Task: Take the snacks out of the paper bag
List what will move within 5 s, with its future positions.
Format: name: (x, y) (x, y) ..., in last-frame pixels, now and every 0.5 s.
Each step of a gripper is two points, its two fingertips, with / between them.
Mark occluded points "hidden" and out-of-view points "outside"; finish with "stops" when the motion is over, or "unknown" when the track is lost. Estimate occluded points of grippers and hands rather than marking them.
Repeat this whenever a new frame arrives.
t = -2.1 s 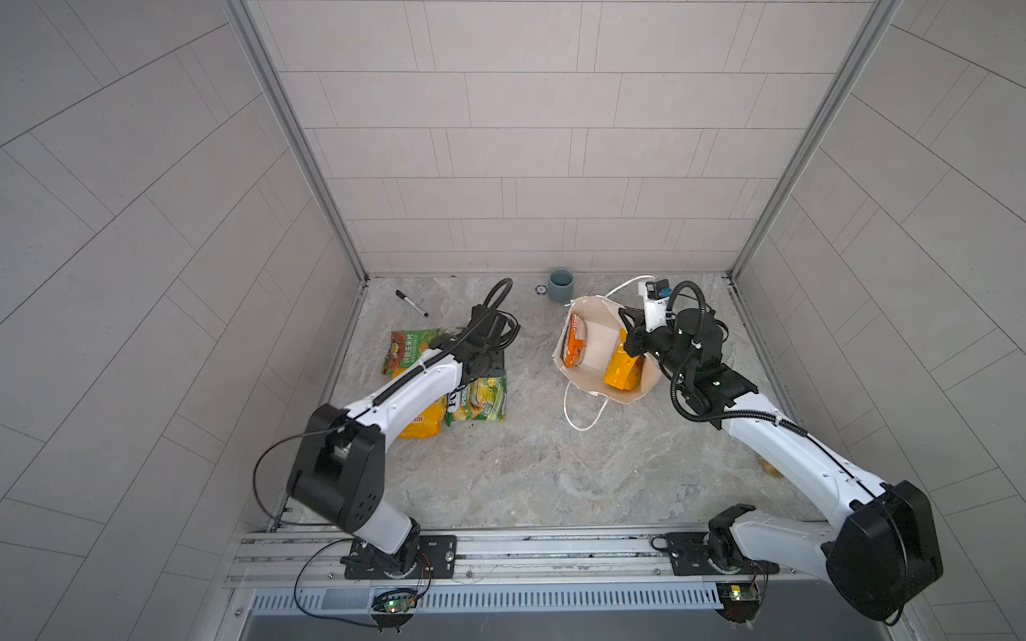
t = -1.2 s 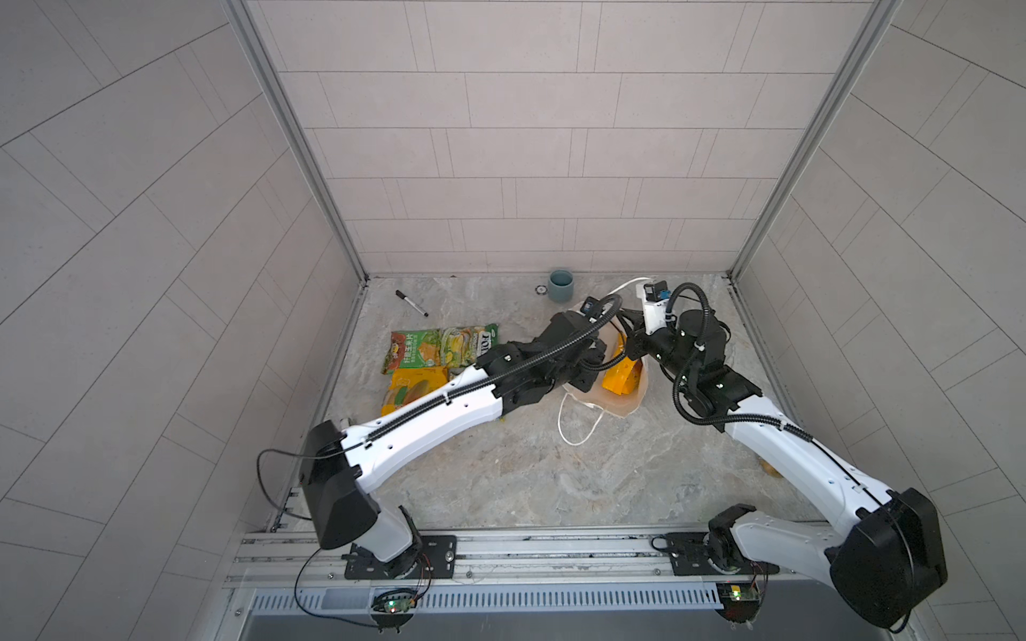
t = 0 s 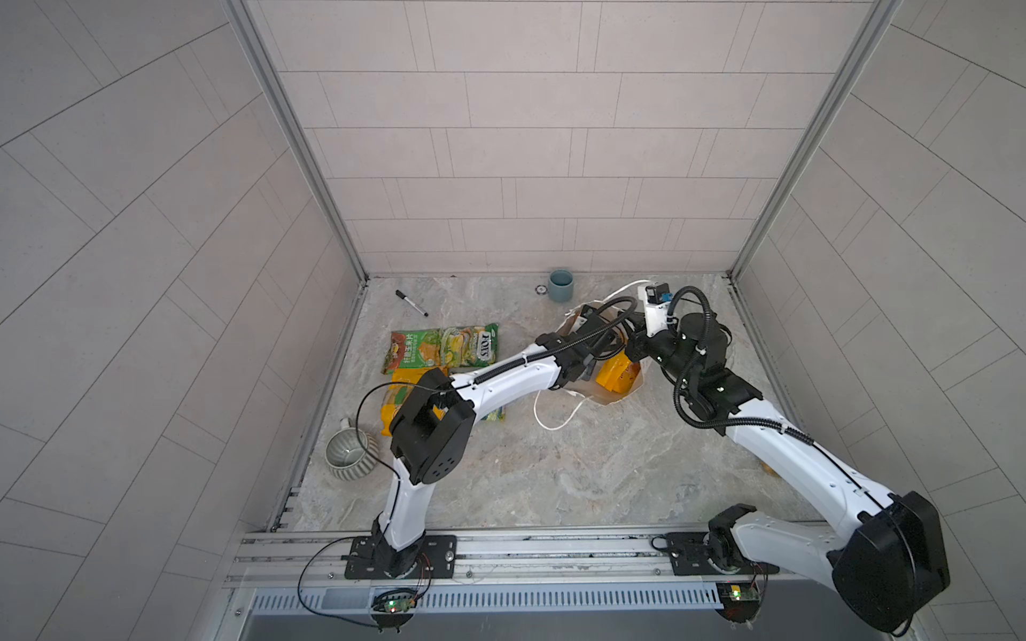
orange and pink Fox's candy packet: hidden hidden hidden hidden hidden (586, 325) (583, 319) (578, 315) (542, 294) (489, 279) hidden
left gripper: (582, 340)/(601, 357) (582, 340)/(598, 354) (587, 343)/(593, 349) (587, 344)/(592, 349) (587, 342)/(592, 346) (588, 336)/(593, 340) (584, 333)/(588, 337) (568, 328)/(571, 333) (533, 309)/(536, 313) (493, 296)/(498, 299) (508, 307)/(514, 310)

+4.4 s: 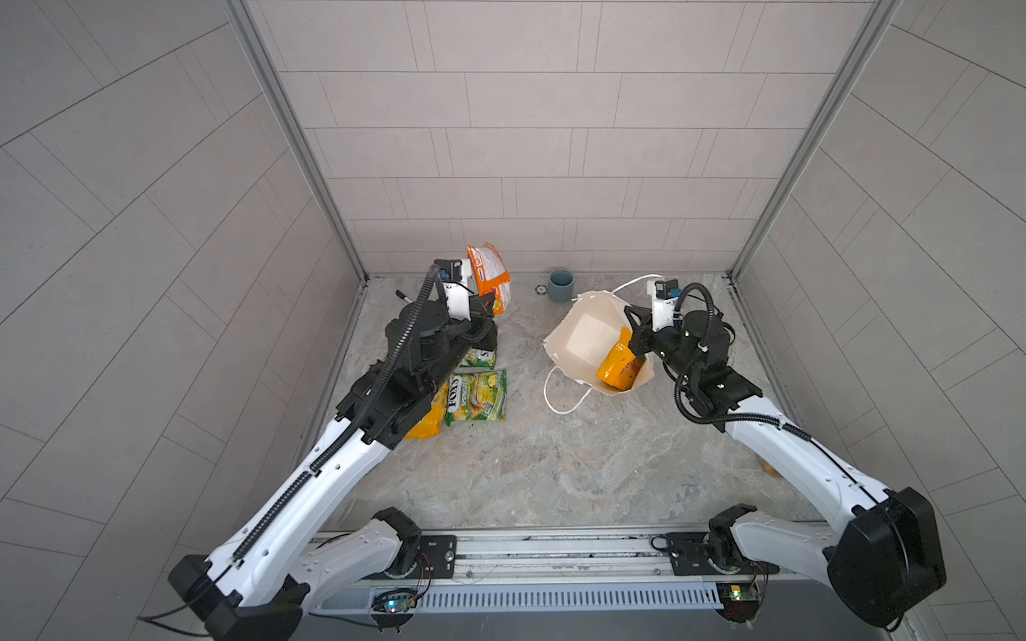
orange and pink Fox's candy packet: (489, 279) hidden hidden hidden (521, 335) stops
left gripper: (491, 293)/(495, 296) (505, 305)/(511, 308) (520, 317)/(526, 320) (527, 325)/(533, 329) (534, 332)/(540, 334) (538, 335)/(544, 336) (536, 333)/(546, 339) (534, 329)/(547, 337) (534, 327)/(547, 335) (516, 314)/(532, 322) (523, 290)/(543, 293)

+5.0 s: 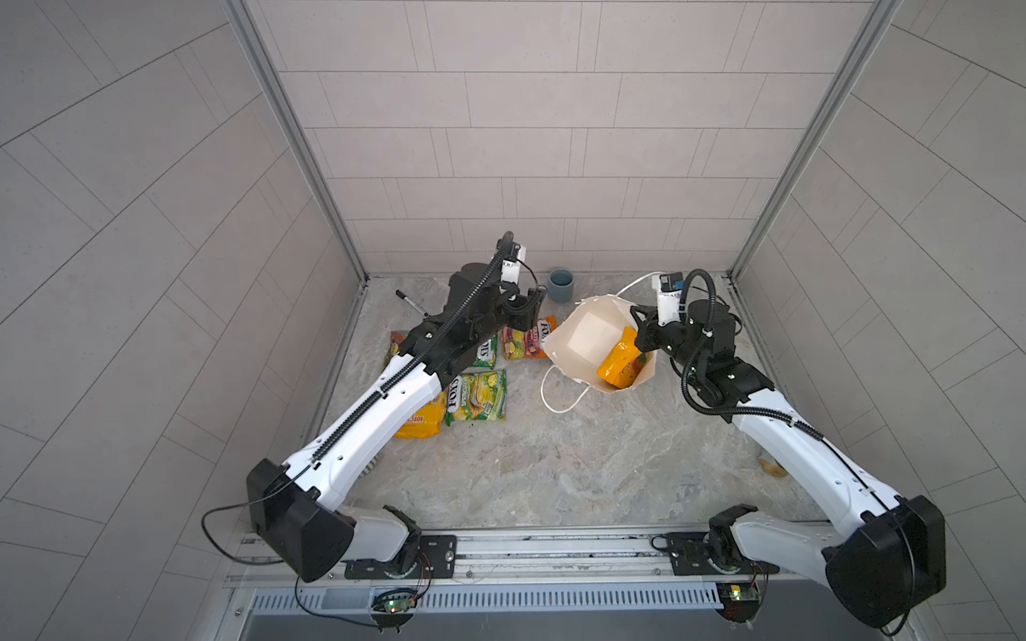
white paper bag: (600, 345) (607, 353) (614, 362) (613, 367) (612, 368) (609, 366) (608, 365) (609, 362) (611, 357) (623, 349) (635, 341)
yellow mango snack packet: (620, 359) (626, 368) (631, 376) (633, 380) (633, 381) (631, 380) (628, 377) (624, 373) (622, 369) (626, 361) (630, 353)
left gripper: (523, 290)/(543, 293) (566, 325)/(582, 333) (610, 360)/(621, 373) (621, 373)/(632, 388) (623, 376)/(633, 392) (620, 379)/(628, 390) (619, 380)/(623, 385) (618, 376)/(622, 381) (620, 370)/(625, 375) (621, 363)/(626, 368) (622, 357)/(627, 362)
right gripper: (630, 308)/(635, 306) (629, 316)/(634, 315) (629, 325)/(633, 324) (631, 327)/(635, 325) (633, 327)/(638, 325) (633, 327)/(638, 325) (633, 327)/(638, 325) (633, 325)/(638, 323) (635, 322)/(640, 320) (648, 317)/(652, 315) (660, 311)/(665, 310)

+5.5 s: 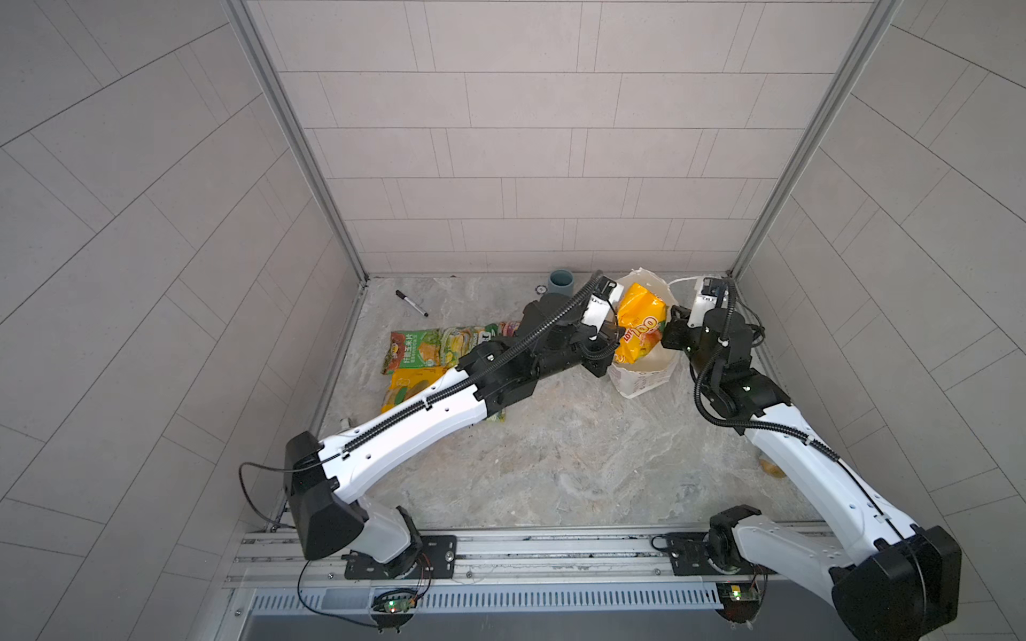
white paper bag: (644, 333) (666, 315) (670, 312) (667, 311) (666, 311) (665, 311) (665, 311) (660, 312) (643, 312) (620, 314) (617, 324)
yellow mango snack packet: (638, 324) (580, 299) (537, 358) (574, 390) (561, 381) (545, 385) (539, 388) stops
left gripper: (620, 329)/(625, 333) (563, 304)/(566, 309) (527, 357)/(530, 362) (564, 383)/(567, 388) (546, 374)/(548, 379) (524, 379)/(526, 388) (526, 372)/(526, 391) (535, 369)/(531, 395) (516, 347)/(522, 366) (478, 345)/(499, 352) (480, 354)/(500, 362)
right gripper: (670, 308)/(675, 306) (697, 298)/(702, 295) (704, 296)/(708, 293) (702, 295)/(707, 292) (701, 295)/(706, 292) (701, 295)/(705, 292) (701, 295)/(705, 292) (695, 294)/(700, 291) (681, 294)/(686, 291) (659, 294)/(664, 290) (651, 302)/(656, 296)

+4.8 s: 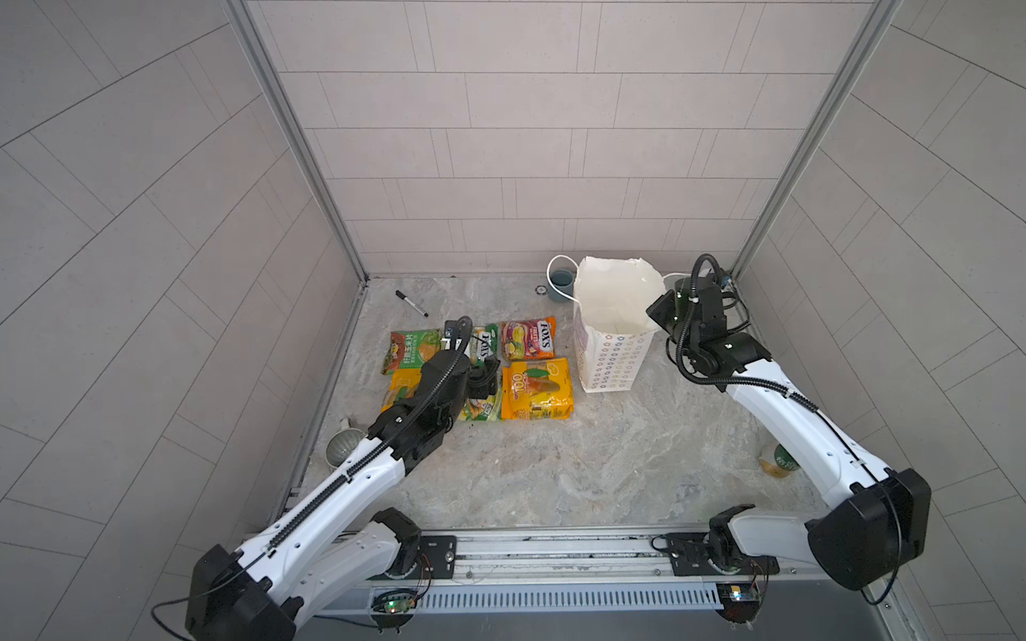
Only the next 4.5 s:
left gripper: (478, 354)/(499, 362) (482, 354)/(502, 362) (474, 326)/(499, 332) (424, 328)/(466, 328) (383, 366)/(434, 362) (375, 383)/(427, 378) (382, 377)/(437, 375) (394, 366)/(453, 370) (384, 356)/(442, 357) (386, 360)/(444, 360)
right gripper: (652, 303)/(657, 298) (648, 299)/(654, 293) (655, 294)/(667, 282) (679, 293)/(712, 293) (681, 319)/(729, 329) (676, 343)/(729, 353) (676, 350)/(731, 361) (675, 354)/(730, 364) (663, 362)/(717, 367) (669, 353)/(722, 358)

